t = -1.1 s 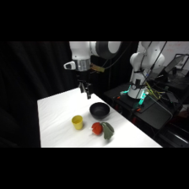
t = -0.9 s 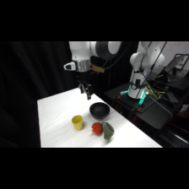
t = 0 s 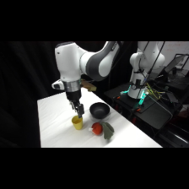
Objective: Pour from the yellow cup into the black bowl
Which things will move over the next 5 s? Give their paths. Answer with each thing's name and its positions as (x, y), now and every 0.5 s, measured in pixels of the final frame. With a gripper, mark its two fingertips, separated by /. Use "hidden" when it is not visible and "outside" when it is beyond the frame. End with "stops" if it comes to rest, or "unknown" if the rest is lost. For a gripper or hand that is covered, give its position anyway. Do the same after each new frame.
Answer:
yellow cup: (77, 122) (77, 122) (78, 123) (79, 123) (79, 122) (80, 117) (89, 111) (98, 105) (106, 104) (109, 104) (108, 104)
gripper: (74, 108)/(80, 117) (78, 118)/(85, 127) (81, 122)/(88, 131) (83, 125)/(86, 129) (82, 126)/(82, 127) (79, 115)/(80, 116) (86, 102)/(87, 103) (100, 105)/(101, 105) (108, 102)/(109, 102) stops

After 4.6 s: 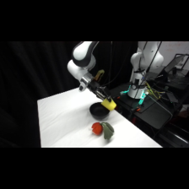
yellow cup: (109, 104) (108, 104) (102, 104) (97, 104) (90, 104) (76, 104) (69, 108) (71, 111) (74, 113) (76, 116) (76, 116)
gripper: (111, 102)/(111, 101) (109, 102)/(110, 101) (107, 100)/(108, 99) (102, 102)/(102, 101) (93, 103)/(94, 103) (78, 105)/(78, 105) (70, 110)/(70, 111) (73, 116)/(73, 117) (75, 118)/(75, 119) (77, 119)/(77, 119) (77, 115)/(78, 121)

